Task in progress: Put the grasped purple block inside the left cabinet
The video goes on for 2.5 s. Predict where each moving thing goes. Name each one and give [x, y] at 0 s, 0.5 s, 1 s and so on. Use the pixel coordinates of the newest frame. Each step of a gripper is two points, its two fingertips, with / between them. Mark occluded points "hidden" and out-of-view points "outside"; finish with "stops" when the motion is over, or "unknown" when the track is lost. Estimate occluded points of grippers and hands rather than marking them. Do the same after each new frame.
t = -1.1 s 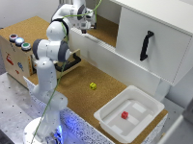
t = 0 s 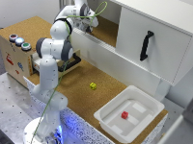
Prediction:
purple block: [89, 30] [92, 31] [94, 32] stops
gripper: [91, 27]/[88, 26] [94, 28]/[91, 26] [95, 28]/[91, 26] [93, 28]/[86, 24] [85, 32]/[78, 28] [79, 35]/[71, 31]

